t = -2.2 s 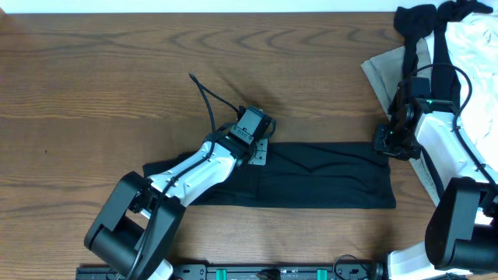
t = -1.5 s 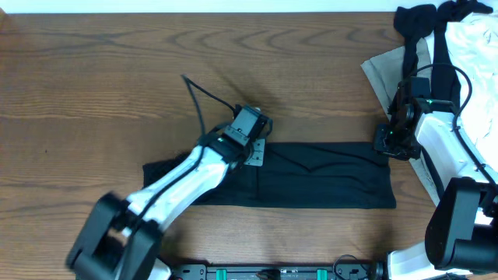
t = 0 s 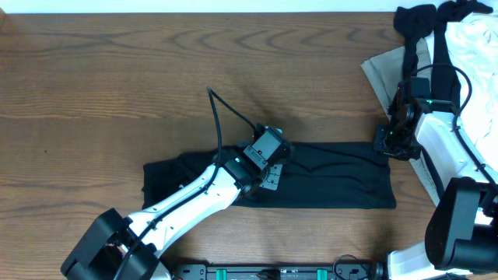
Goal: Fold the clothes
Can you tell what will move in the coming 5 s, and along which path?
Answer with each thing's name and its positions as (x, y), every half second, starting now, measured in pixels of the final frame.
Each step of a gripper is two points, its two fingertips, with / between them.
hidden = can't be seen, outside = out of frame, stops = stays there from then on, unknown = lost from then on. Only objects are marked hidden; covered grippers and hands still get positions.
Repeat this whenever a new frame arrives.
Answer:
black garment: (274, 176) (276, 175) (275, 175) (275, 176) (275, 176) (275, 176) (275, 175) (274, 173) (264, 174) (254, 175) (252, 176)
robot's left gripper: (259, 166)/(273, 170) (260, 177)/(263, 177) (264, 175)/(276, 177) (247, 169)/(276, 178) (242, 161)/(272, 170) (240, 163)/(269, 172) (207, 158)/(238, 161) (178, 160)/(210, 157) (178, 160)/(209, 157) (179, 163)/(210, 161) (179, 166)/(209, 164)
robot's right gripper: (381, 150)/(390, 152) (380, 150)/(390, 153) (379, 151)/(392, 154) (384, 152)/(406, 162) (377, 162)/(394, 170) (382, 165)/(382, 165) (394, 155)/(394, 155) (388, 152)/(388, 152) (343, 151)/(343, 151) (303, 149)/(303, 149) (276, 156)/(279, 156)

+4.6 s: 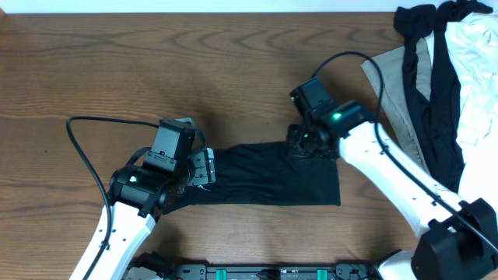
robot's left gripper: (179, 163)/(210, 161) (179, 166)/(209, 164) (179, 166)/(209, 164) (179, 166)/(209, 164) (178, 168)/(209, 165) (178, 168)/(209, 165) (178, 168)/(209, 165) (179, 169)/(210, 167) (179, 170)/(210, 167) (179, 170)/(210, 167) (172, 170)/(209, 167)
robot's right gripper: (296, 150)/(296, 150) (268, 156)/(276, 156) (284, 158)/(295, 159) (308, 152)/(320, 152) (302, 167)/(311, 166) (287, 176)/(287, 176) (270, 184)/(277, 178) (281, 152)/(289, 148) (283, 152)/(290, 149) (259, 158)/(276, 150) (269, 136)/(296, 126)

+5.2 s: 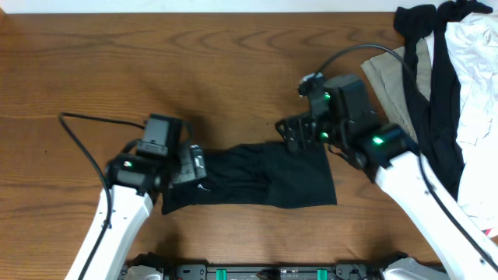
black garment: (251, 176) (251, 176) (252, 176) (244, 174) (220, 172) (231, 171) (238, 171) (240, 170) stops
robot's left gripper: (156, 169)/(195, 162) (163, 180)/(198, 171) (178, 186)/(194, 182) (176, 178)/(176, 178) (144, 164)/(145, 163) (211, 155)/(211, 154) (250, 160)/(253, 161) (276, 162)/(288, 163) (251, 141)/(264, 142) (155, 162)/(174, 154) (158, 171)/(181, 160)
robot's right gripper: (279, 127)/(311, 115) (293, 137)/(327, 127) (293, 137)/(327, 127) (297, 139)/(332, 130) (309, 135)/(346, 130) (312, 138)/(348, 134) (313, 143)/(350, 139) (314, 144)/(351, 142) (312, 144)/(348, 141) (265, 173)/(294, 150) (233, 190)/(261, 165)

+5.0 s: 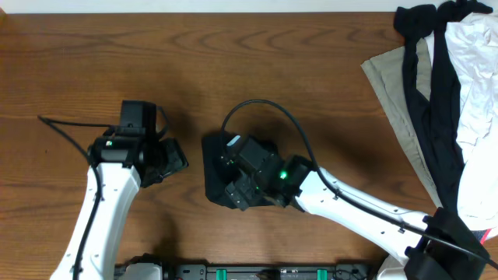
black garment: (242, 171) (242, 171) (245, 170) (245, 170) (245, 170) (248, 170) (250, 172) (241, 173) (227, 175) (222, 176) (222, 176)
robot's left gripper: (158, 171)/(181, 160) (159, 173)/(182, 163) (165, 174)/(188, 164) (186, 163)/(207, 156) (210, 155)/(231, 155) (216, 175)/(237, 175) (212, 193)/(230, 193) (198, 195)/(217, 194) (163, 182)/(189, 177) (215, 157)/(235, 153) (215, 207)/(236, 202)
robot's right gripper: (233, 190)/(261, 165) (258, 170)/(258, 170) (292, 154)/(312, 155) (286, 139)/(305, 137) (254, 152)/(269, 147) (256, 166)/(271, 162) (264, 165)/(281, 160) (271, 167)/(287, 162) (294, 156)/(310, 153) (300, 143)/(319, 141) (301, 145)/(320, 142)

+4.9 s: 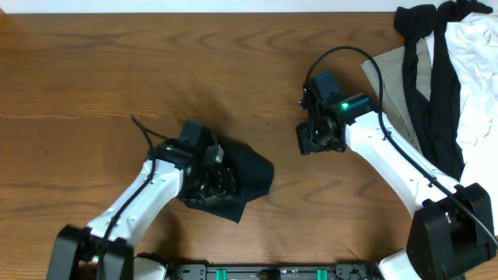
robot's left gripper: (218, 200)/(238, 195) (210, 215)/(230, 209) (204, 181)/(227, 178) (207, 154)/(228, 154) (190, 148)/(207, 141) (184, 157)/(204, 149) (165, 168)/(191, 160) (162, 169)/(189, 161) stops
robot's right gripper: (301, 145)/(320, 142) (303, 145)/(322, 142) (303, 145)/(322, 142) (304, 146)/(323, 143) (305, 148)/(324, 144) (283, 151)/(303, 144) (248, 178)/(265, 168) (241, 187)/(258, 179) (244, 189)/(264, 184) (245, 184)/(246, 184) (260, 211)/(261, 211)

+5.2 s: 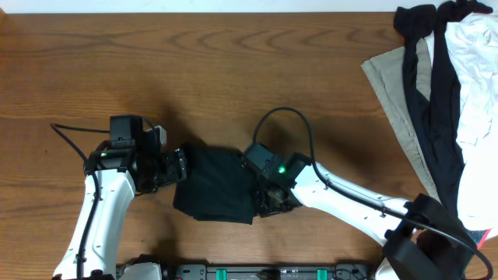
black garment: (217, 184) (217, 184) (218, 185) (219, 185) (217, 178) (207, 160) (176, 163) (177, 176) (177, 178) (174, 178) (171, 179)
robot's left gripper: (163, 178)/(190, 169) (164, 180)/(191, 171) (172, 170)/(198, 165) (178, 168)/(204, 162) (198, 161)/(199, 160) (173, 133)/(174, 132) (136, 186)/(138, 183) (137, 188)/(140, 185) (129, 202)/(148, 172) (104, 182)/(126, 152) (103, 187)/(126, 156)
robot's right gripper: (260, 210)/(273, 208) (266, 198)/(283, 195) (277, 184)/(295, 181) (280, 185)/(297, 182) (280, 185)/(297, 183) (280, 185)/(297, 183) (281, 184)/(299, 181) (252, 180)/(266, 173) (233, 179)/(244, 172) (181, 202)/(185, 194) (184, 221)/(191, 218)

